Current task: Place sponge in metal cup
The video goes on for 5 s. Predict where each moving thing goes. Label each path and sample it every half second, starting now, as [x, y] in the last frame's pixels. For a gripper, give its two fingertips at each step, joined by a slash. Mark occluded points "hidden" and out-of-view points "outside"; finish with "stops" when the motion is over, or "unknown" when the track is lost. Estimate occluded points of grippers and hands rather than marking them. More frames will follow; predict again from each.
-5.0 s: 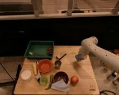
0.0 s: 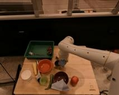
robot's right gripper: [62, 61]/[62, 61] [62, 61]/[61, 61] [61, 62]/[61, 62] [61, 62]/[60, 62] [61, 63]/[60, 63] [61, 63]/[60, 63] [61, 63]/[60, 63] [61, 63]/[60, 63] [60, 64]/[60, 64] stops

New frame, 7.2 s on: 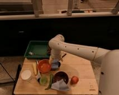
robot's right gripper: [62, 62]/[49, 65] [62, 61]/[49, 64] [62, 59]/[50, 61] [62, 57]/[50, 59] stops

